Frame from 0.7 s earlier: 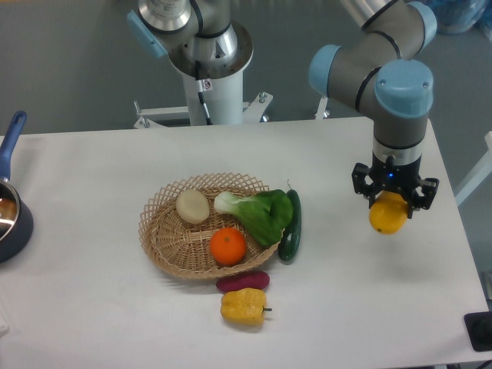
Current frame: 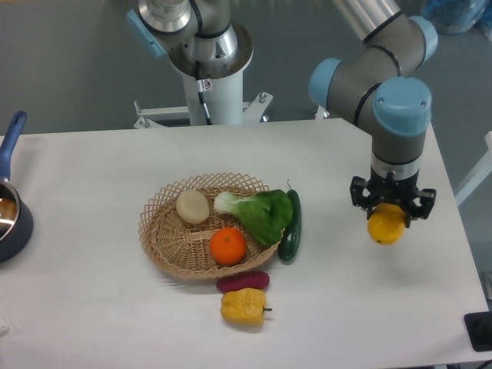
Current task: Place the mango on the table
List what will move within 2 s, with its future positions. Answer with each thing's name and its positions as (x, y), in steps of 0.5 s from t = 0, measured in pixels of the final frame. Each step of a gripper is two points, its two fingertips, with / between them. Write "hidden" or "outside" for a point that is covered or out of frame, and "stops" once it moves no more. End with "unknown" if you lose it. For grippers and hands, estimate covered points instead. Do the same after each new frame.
yellow mango: (387, 224) (365, 215) (366, 198) (379, 193) (379, 193)
gripper: (406, 223)/(377, 218) (373, 218)/(349, 209) (383, 199)/(358, 187) (391, 204)/(354, 189) (416, 189)/(374, 179)

